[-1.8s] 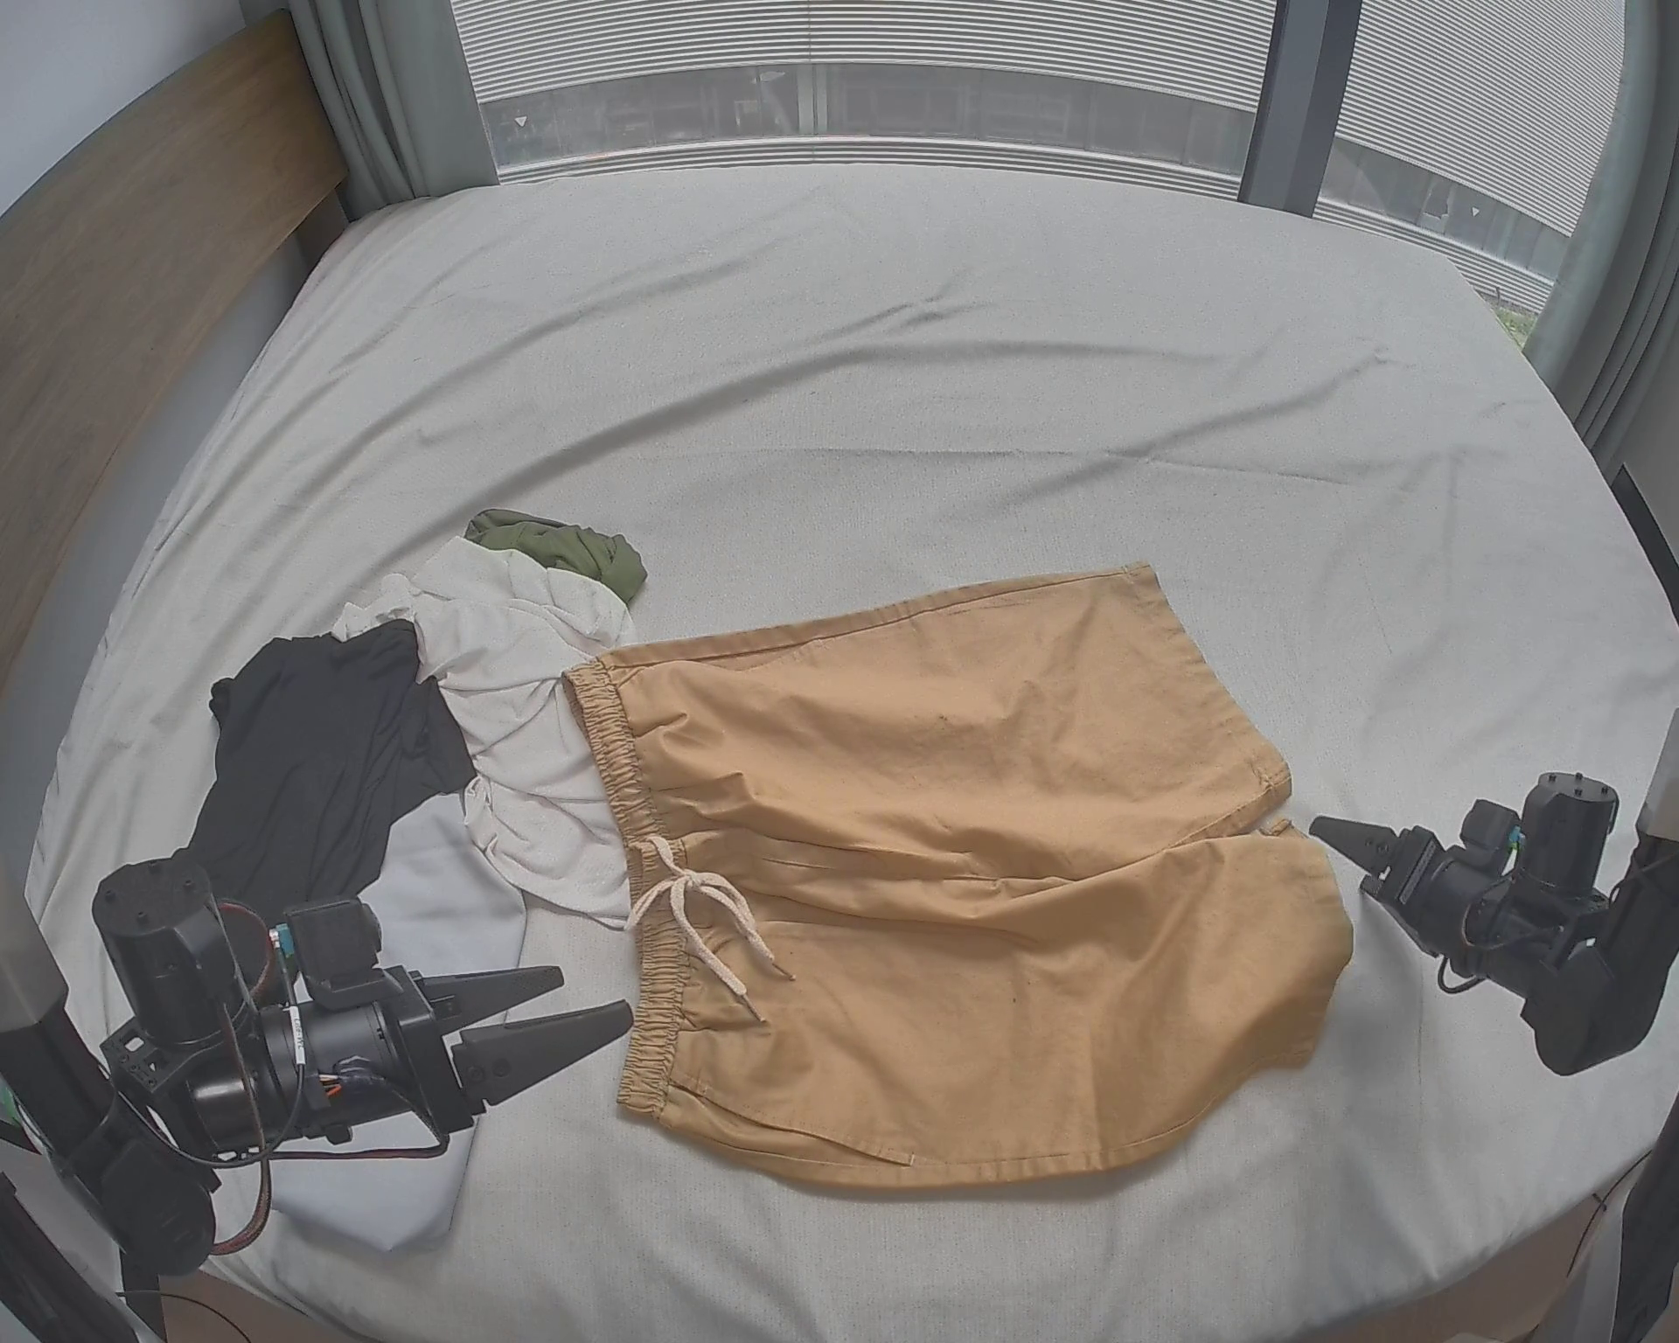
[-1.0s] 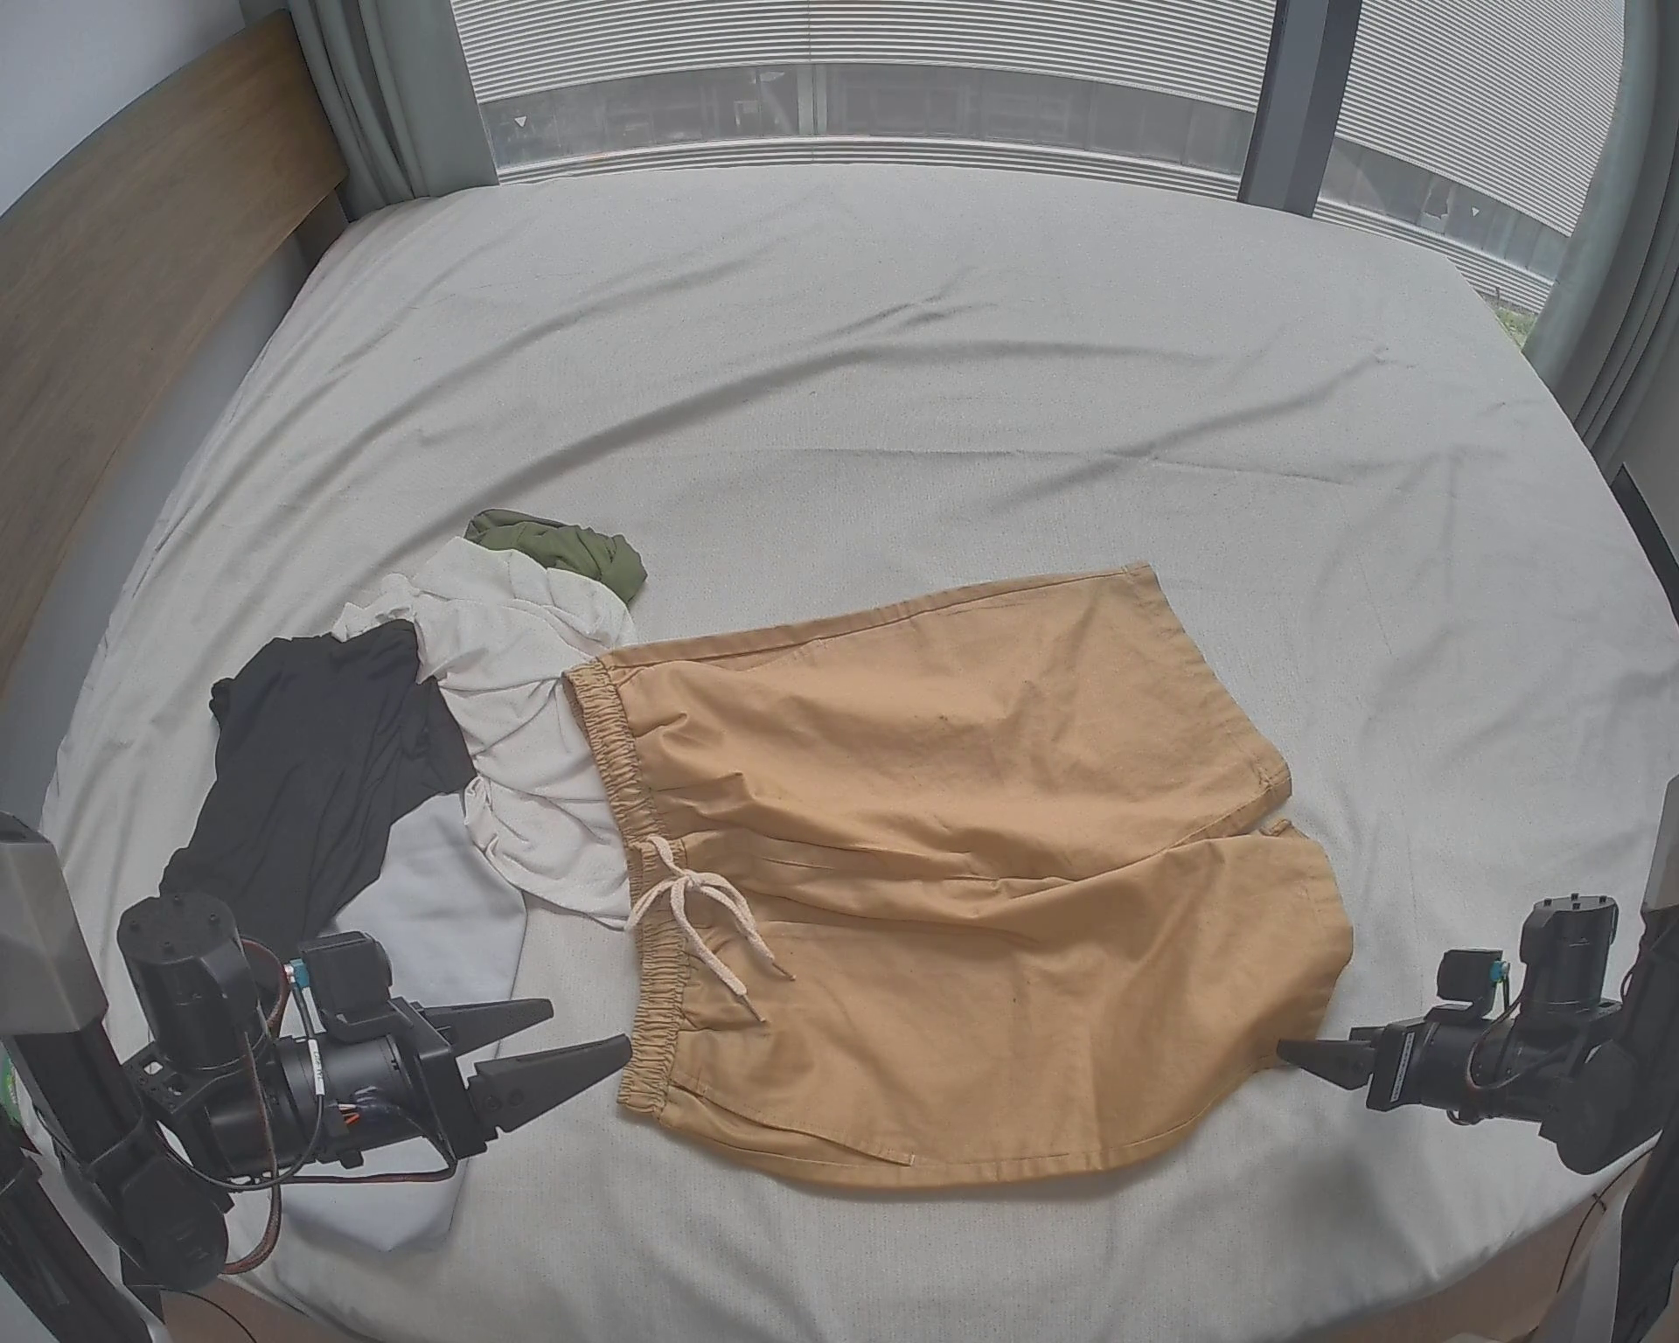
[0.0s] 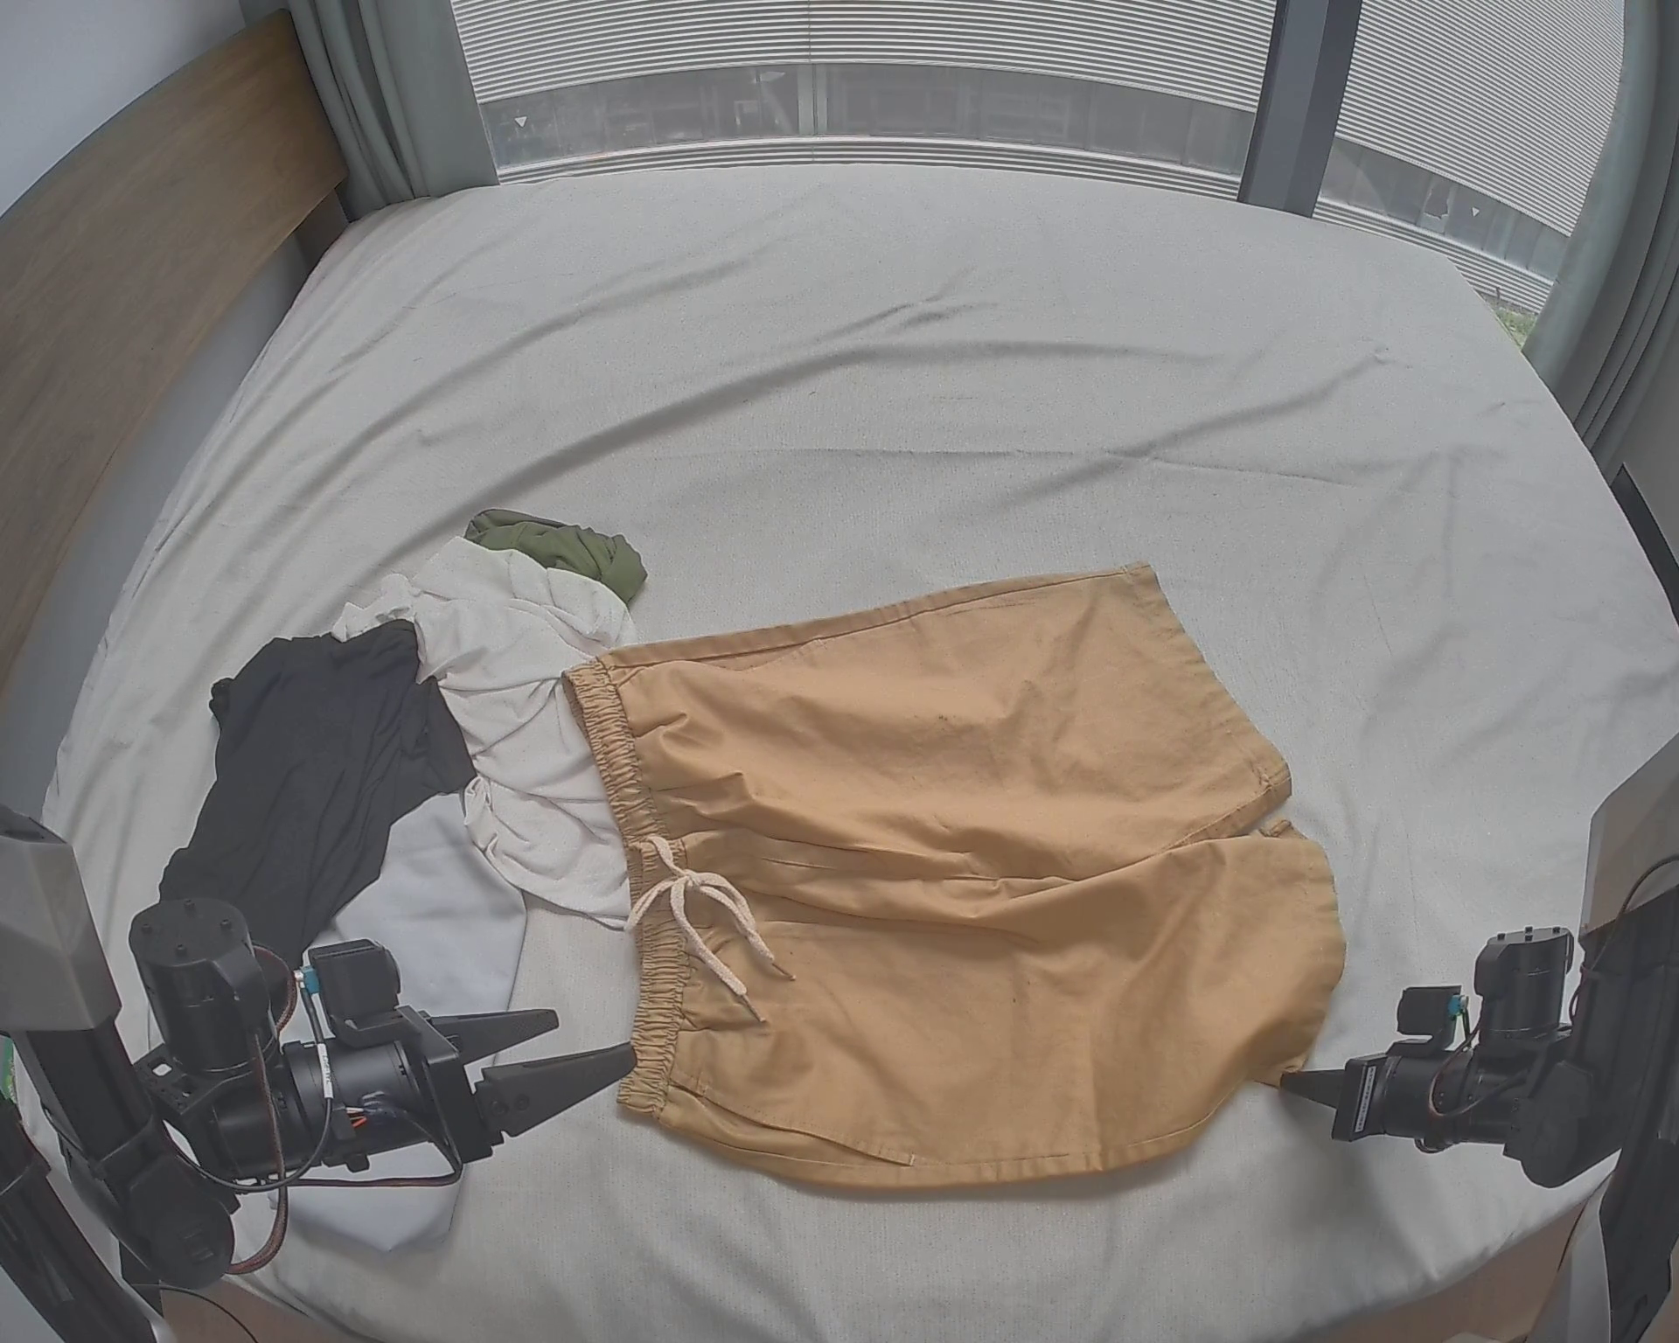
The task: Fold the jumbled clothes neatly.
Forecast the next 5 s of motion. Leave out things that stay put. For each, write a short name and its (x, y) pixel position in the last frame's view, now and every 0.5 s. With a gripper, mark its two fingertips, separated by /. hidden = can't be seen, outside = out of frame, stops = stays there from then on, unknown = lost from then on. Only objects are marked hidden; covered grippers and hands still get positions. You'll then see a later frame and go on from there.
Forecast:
tan shorts: (965, 884) (968, 887) (969, 888) (971, 889) (971, 889) (971, 889) (971, 889) (967, 899) (961, 915) (959, 925) (958, 932)
robot's left gripper: (553, 1015)/(627, 1055) (554, 1016)/(629, 1056) (556, 1024)/(631, 1061) (567, 1077)/(643, 1101) (588, 1117)/(665, 1138) (614, 1113)/(695, 1123) (651, 1101)/(684, 1104) (643, 1127)/(649, 1127) (620, 1158)/(627, 1159) (620, 1177)/(627, 1178) (619, 1195)/(625, 1196)
robot's right gripper: (1289, 1078)/(1293, 1078) (1315, 1095)/(1319, 1094) (1330, 1106)/(1334, 1105) (1330, 1120)/(1334, 1119) (1327, 1109)/(1331, 1109) (1329, 1104)/(1333, 1103) (1334, 1097)/(1338, 1096) (1324, 1119)/(1328, 1118) (1315, 1166)/(1318, 1166) (1315, 1165)/(1319, 1165) (1313, 1180)/(1316, 1179)

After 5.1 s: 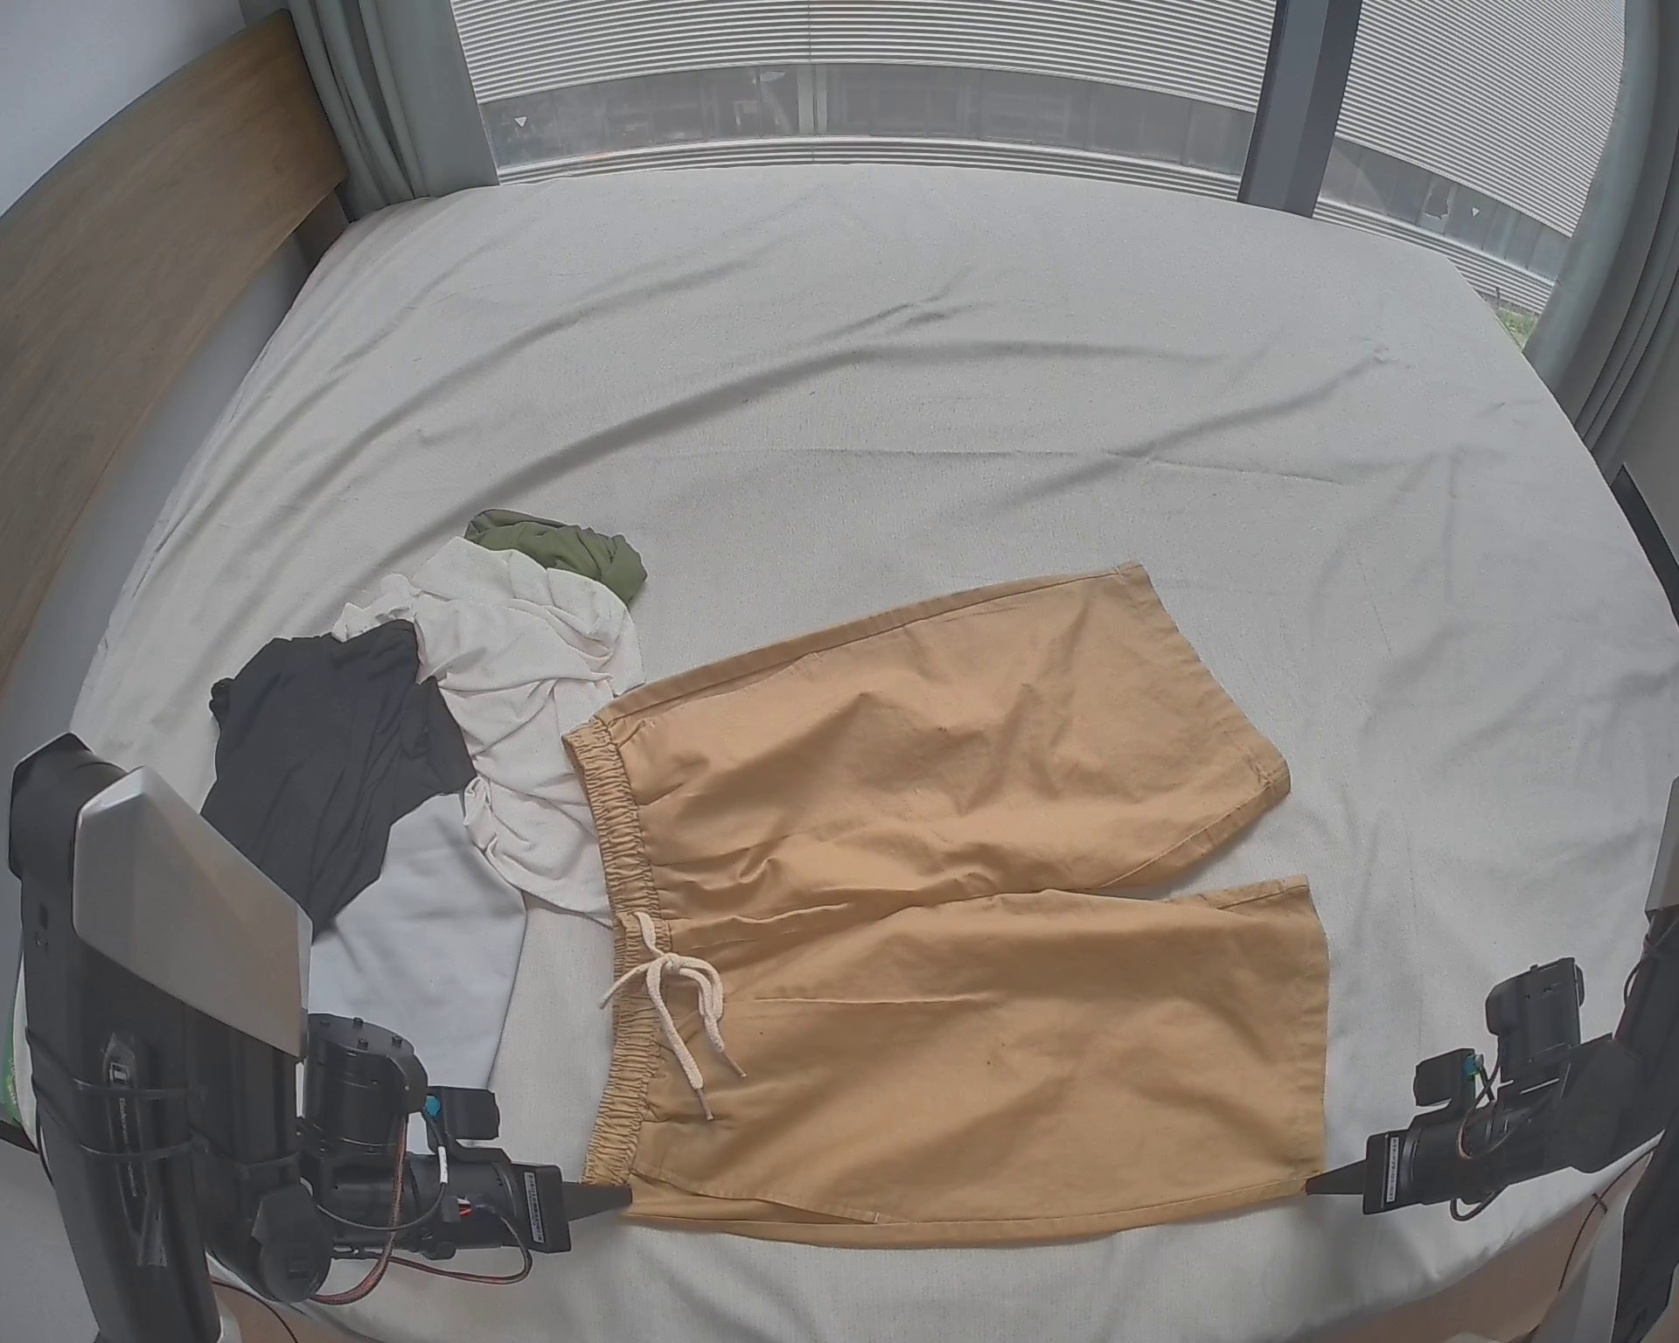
robot's left gripper: (619, 1195)/(626, 1196) (622, 1184)/(629, 1185) (574, 1153)/(662, 1164) (539, 1041)/(621, 1065) (519, 1010)/(596, 1042) (523, 1017)/(599, 1049) (529, 1024)/(605, 1056) (532, 1029)/(609, 1061) (534, 1035)/(611, 1066) (531, 1035)/(607, 1060) (558, 1114)/(638, 1134)
robot's right gripper: (1313, 1180)/(1316, 1180) (1312, 1180)/(1317, 1179) (1284, 1116)/(1358, 1105) (1307, 947)/(1380, 931) (1276, 883)/(1344, 877) (1255, 884)/(1321, 882) (1289, 876)/(1293, 876) (1299, 841)/(1303, 842) (1315, 827)/(1319, 828) (1305, 804)/(1367, 816) (1323, 841)/(1387, 845)

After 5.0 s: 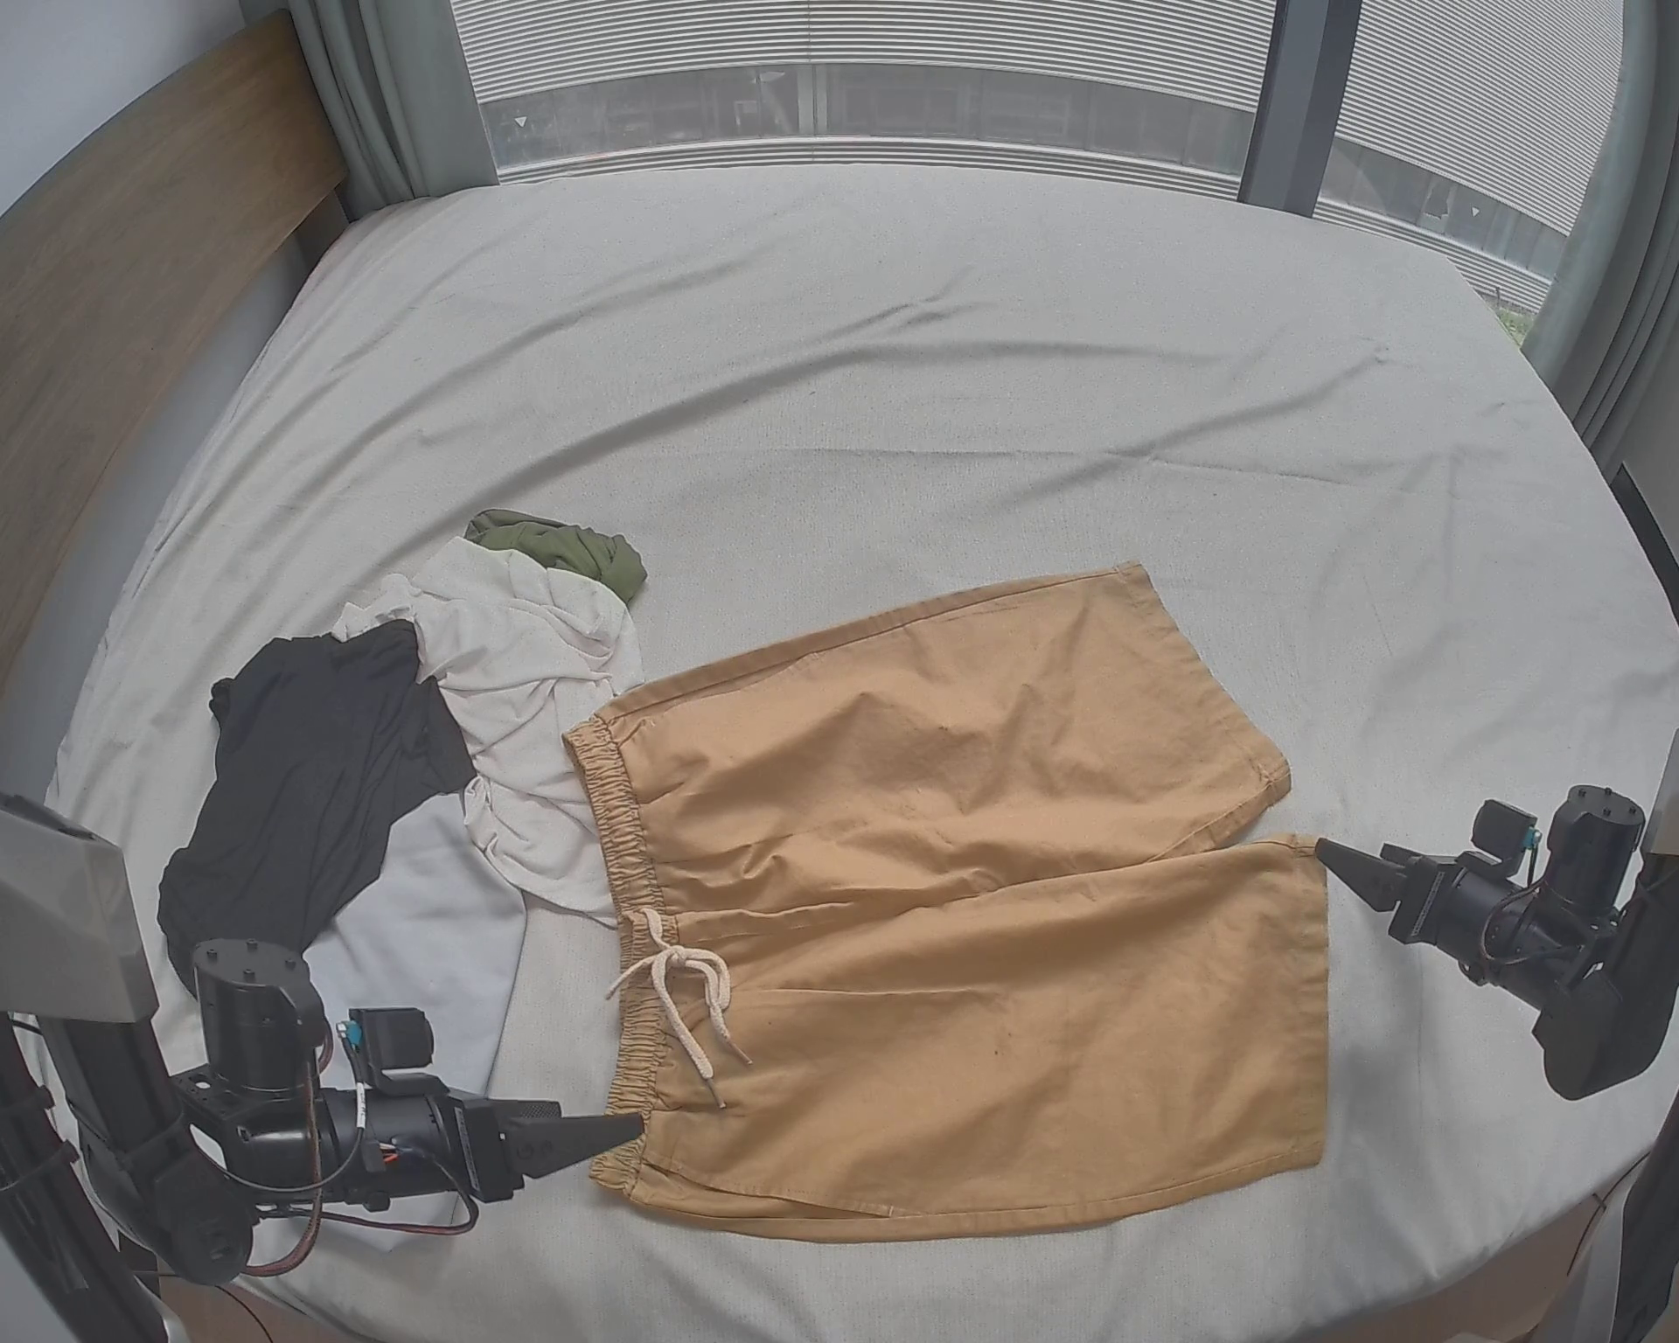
robot's left gripper: (558, 1114)/(638, 1134) (570, 1152)/(657, 1171) (587, 1165)/(674, 1185) (629, 1179)/(635, 1180) (632, 1175)/(638, 1176) (634, 1176)/(641, 1177) (634, 1175)/(641, 1176) (635, 1173)/(641, 1175) (631, 1176)/(637, 1177) (620, 1220)/(626, 1221) (633, 1133)/(639, 1135)
robot's right gripper: (1323, 841)/(1387, 845) (1318, 843)/(1383, 846) (1318, 843)/(1383, 846) (1316, 868)/(1381, 873) (1294, 1026)/(1365, 1021) (1269, 1116)/(1344, 1103) (1239, 1152)/(1317, 1135) (1277, 1142)/(1281, 1141) (1282, 1151)/(1287, 1149) (1285, 1167)/(1289, 1166) (1293, 1055)/(1297, 1054)

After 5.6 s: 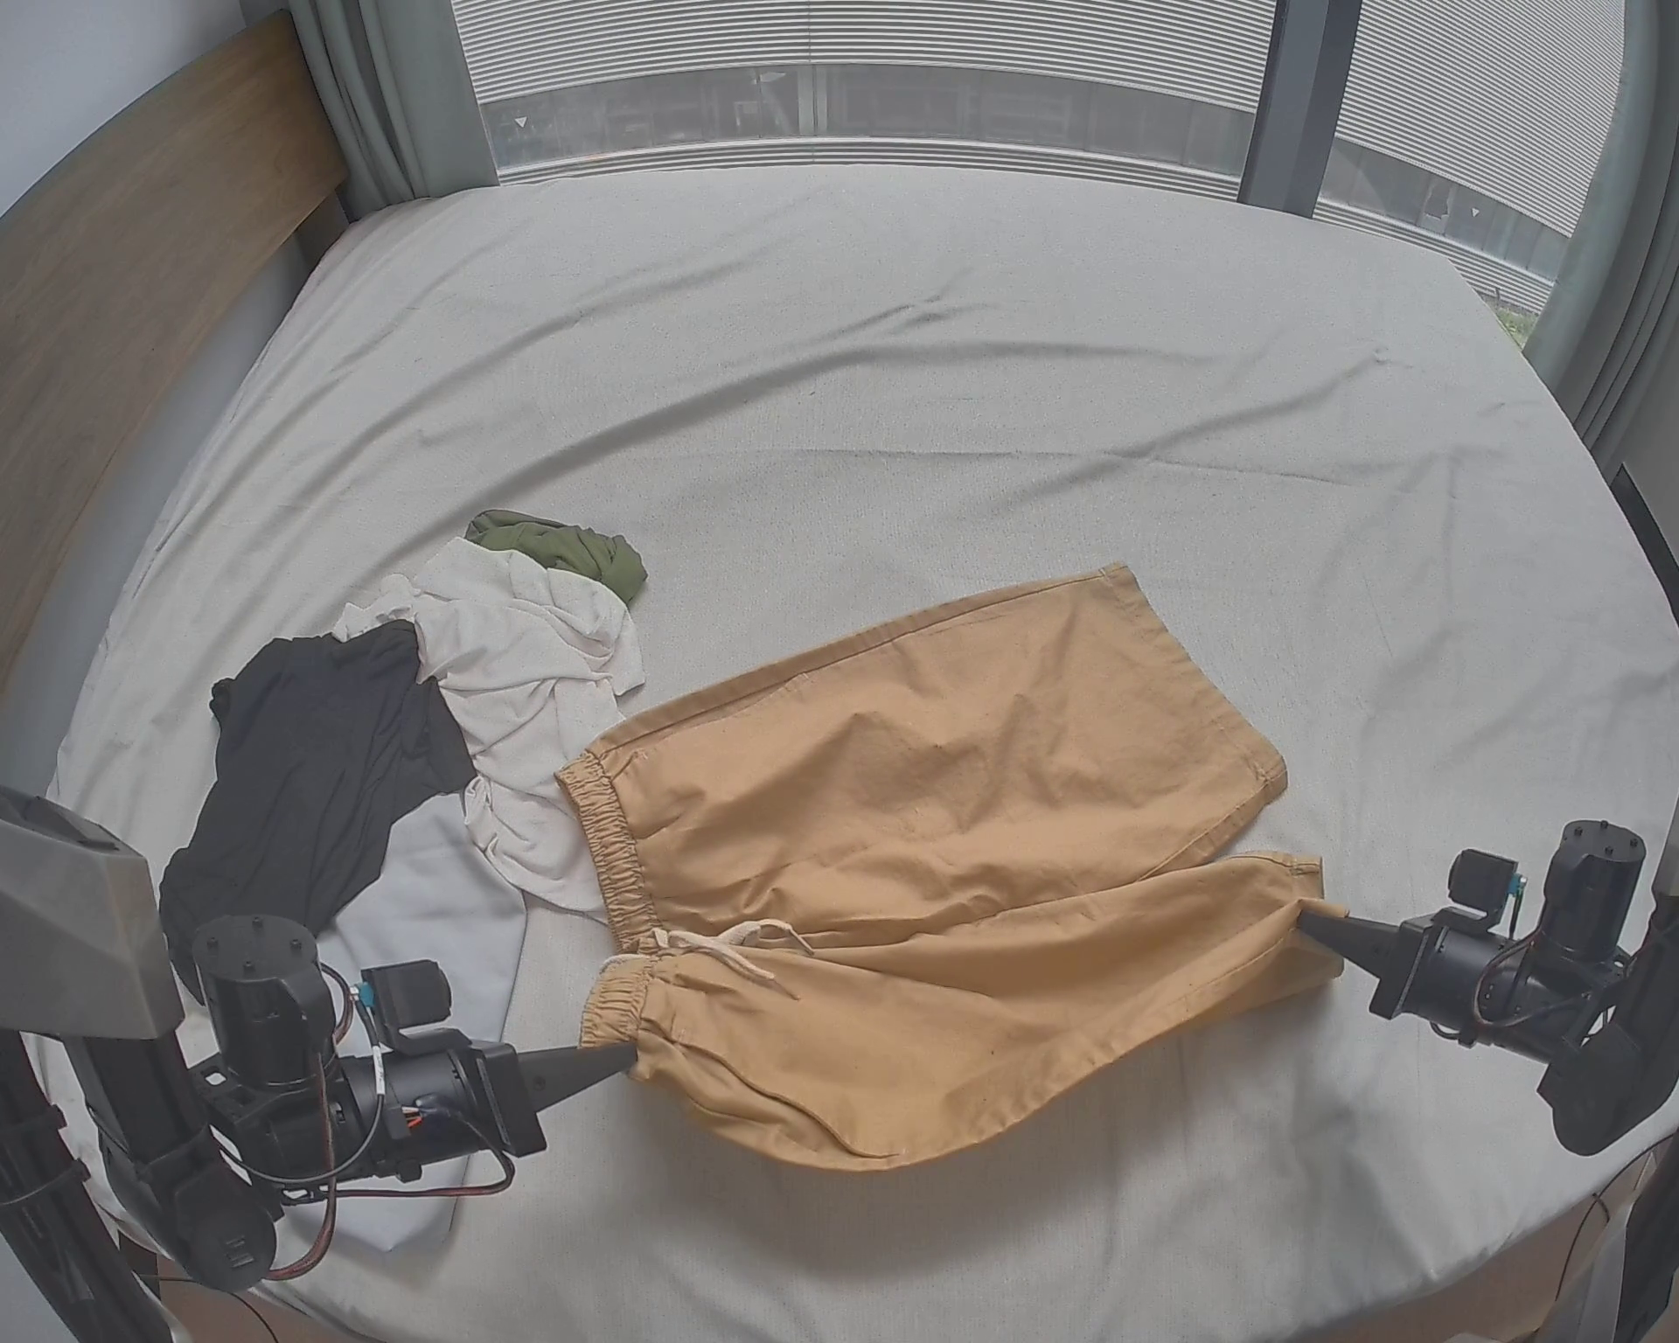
tan shorts: (947, 876) (955, 824) (960, 811) (964, 801) (968, 792) (969, 783) (962, 775) (953, 777) (943, 780) stops
robot's left gripper: (624, 1043)/(630, 1043) (610, 962)/(616, 962) (611, 950)/(617, 950) (600, 894)/(606, 892) (599, 884)/(605, 882) (591, 869)/(596, 867) (575, 836)/(581, 833) (578, 834)/(583, 831) (577, 814)/(582, 810) (535, 819)/(601, 765) (535, 818)/(603, 763)
robot's right gripper: (1305, 903)/(1309, 903) (1299, 782)/(1302, 783) (1295, 740)/(1298, 741) (1286, 678)/(1289, 679) (1282, 634)/(1285, 635) (1265, 609)/(1268, 610) (1247, 590)/(1250, 591) (1215, 574)/(1218, 575) (1201, 567)/(1205, 567) (1170, 550)/(1217, 564) (1193, 633)/(1249, 649)

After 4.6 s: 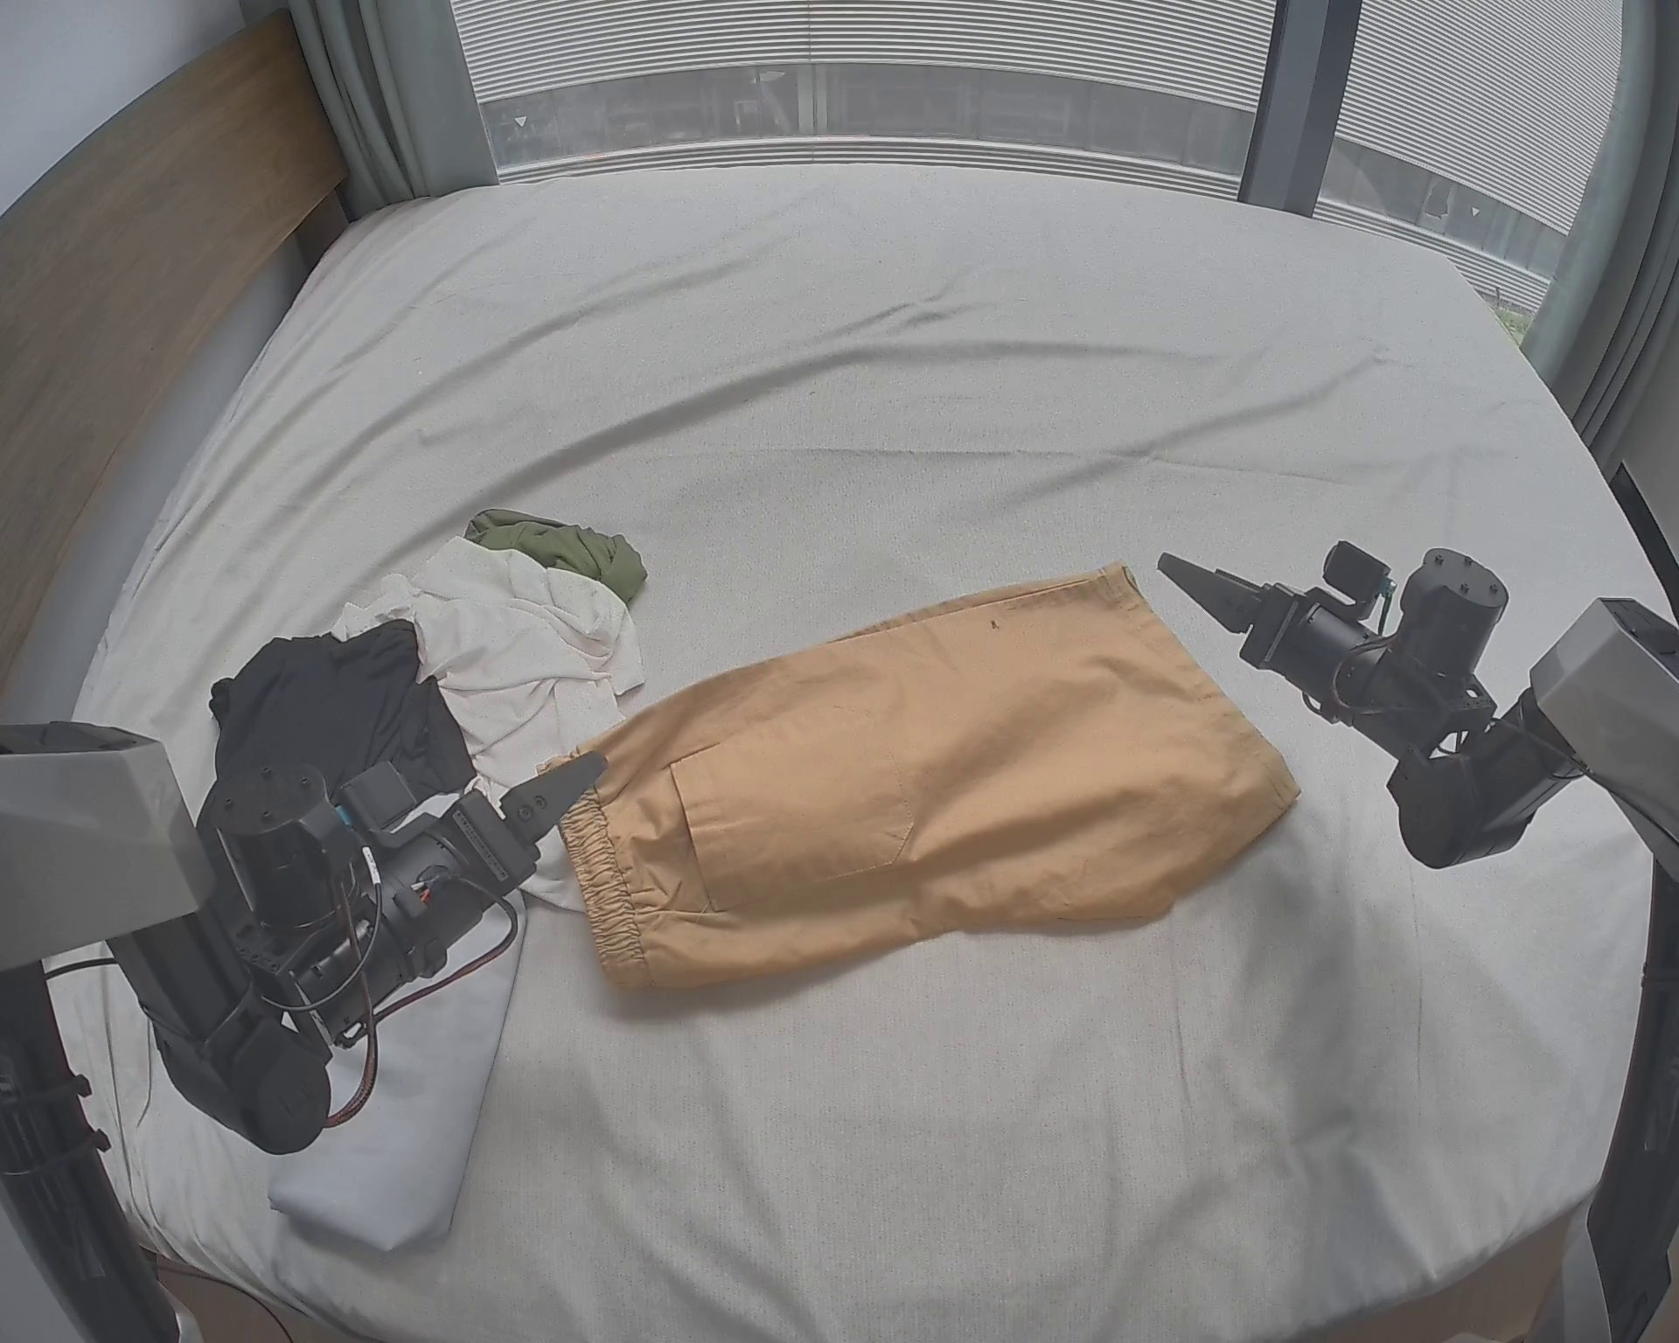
tan shorts: (931, 784) (931, 784) (931, 784) (931, 784) (931, 784) (931, 784) (931, 784) (931, 784) (932, 786) (940, 799) (954, 823)
robot's left gripper: (531, 817)/(598, 760) (538, 824)/(607, 771) (536, 860)/(612, 840) (536, 876)/(614, 860) stops
robot's right gripper: (1166, 561)/(1221, 577) (1201, 672)/(1257, 689) (1218, 783)/(1274, 799) (1196, 836)/(1254, 851) (1173, 860)/(1232, 877) (1132, 854)/(1193, 867) (1096, 832)/(1161, 848) (1064, 803)/(1127, 824) (1088, 823)/(1098, 827) (1088, 849)/(1095, 852) (1110, 875)/(1118, 876)

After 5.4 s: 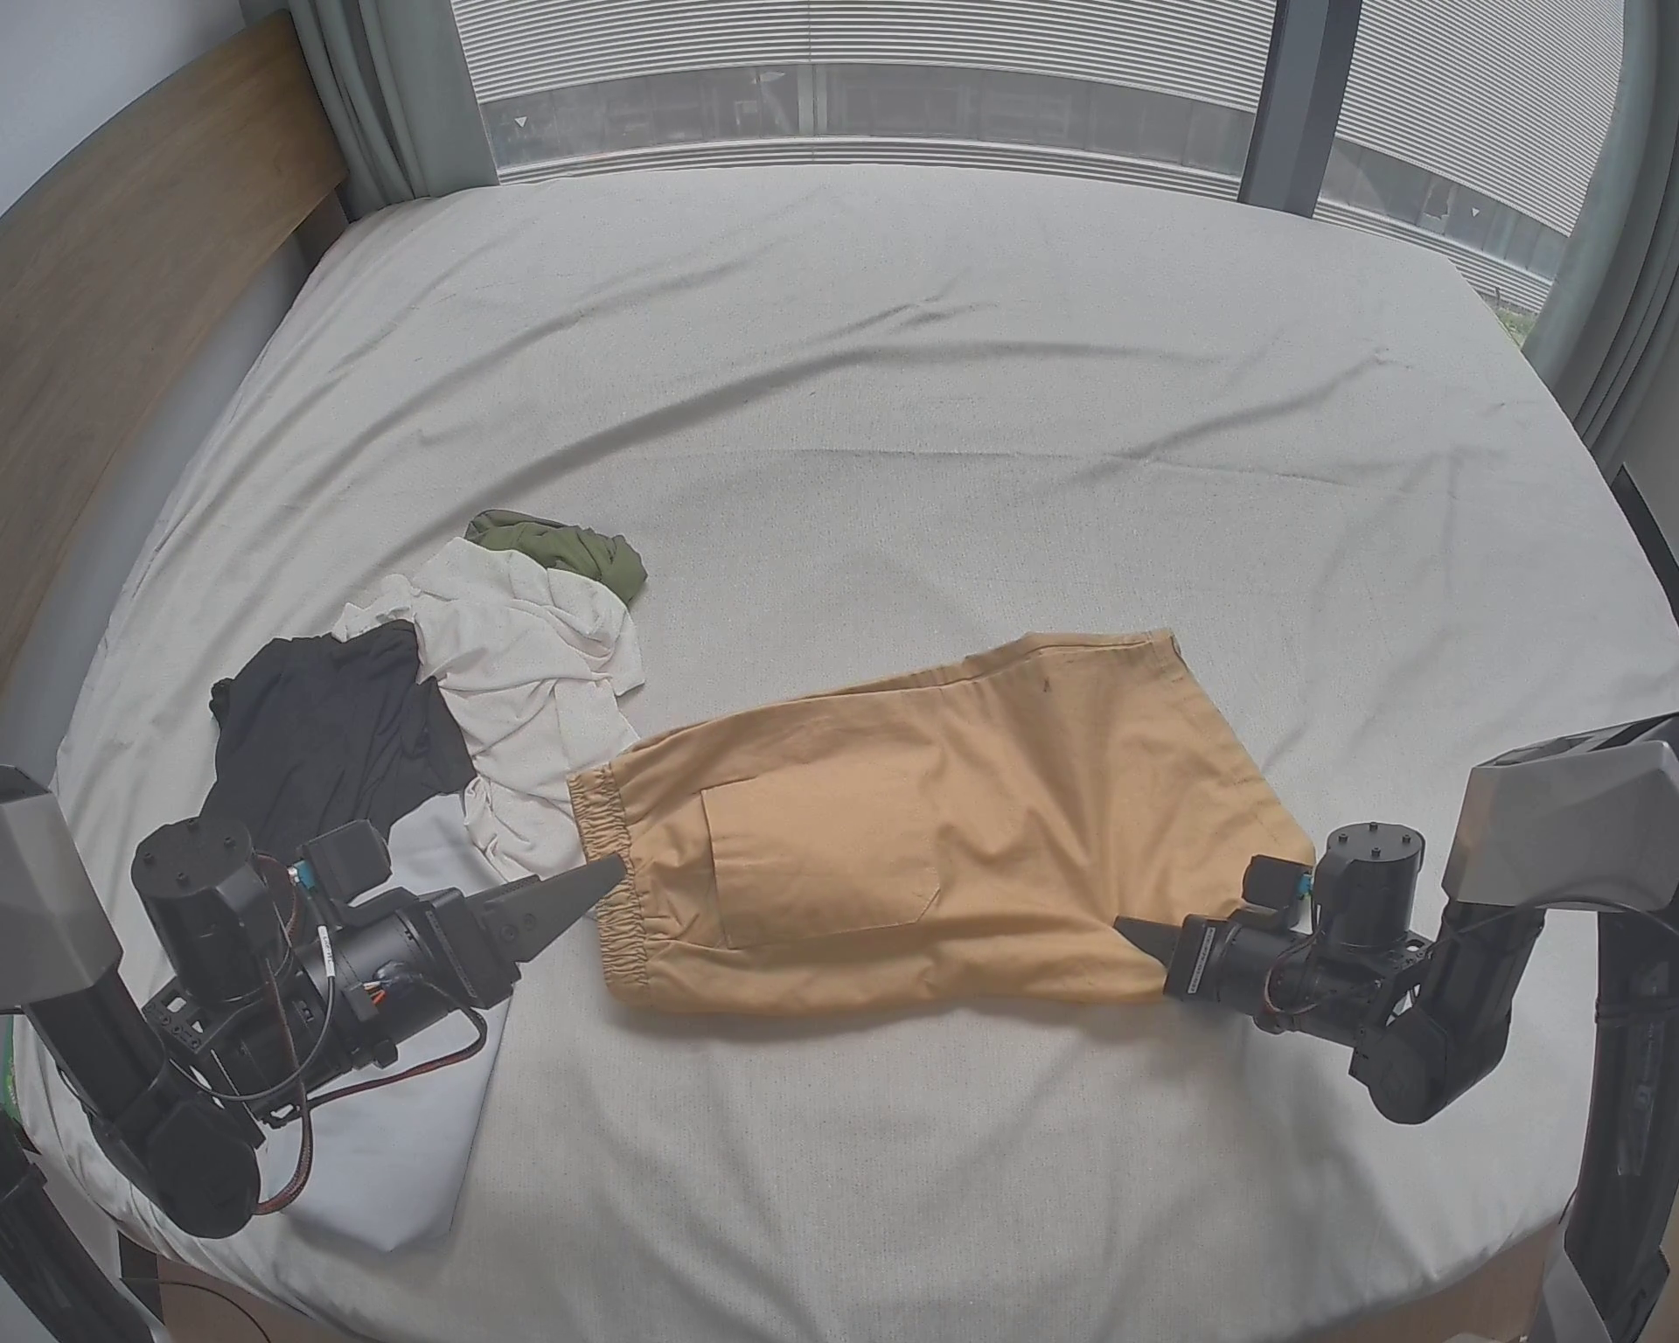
tan shorts: (965, 842) (989, 884) (1014, 925) (1026, 943) (1027, 946) (1025, 947) (1024, 947) (1023, 947) (1023, 947) (1028, 943) (1041, 934)
robot's left gripper: (537, 880)/(616, 865) (537, 879)/(616, 864) (537, 877)/(616, 863) (550, 892)/(630, 880) (562, 913)/(644, 904) (569, 923)/(652, 915) (571, 926)/(654, 918) (571, 926)/(654, 918) (571, 926)/(654, 917) (574, 930)/(657, 921) (578, 943)/(663, 934)
robot's right gripper: (1122, 928)/(1131, 929) (1153, 967)/(1162, 966) (1190, 1027)/(1200, 1024) (1205, 1046)/(1215, 1043) (1228, 976)/(1310, 965) (1285, 874)/(1361, 875) (1268, 861)/(1328, 867) (1229, 891)/(1280, 903) (1248, 900)/(1255, 902) (1292, 873)/(1295, 874) (1321, 864)/(1323, 865)

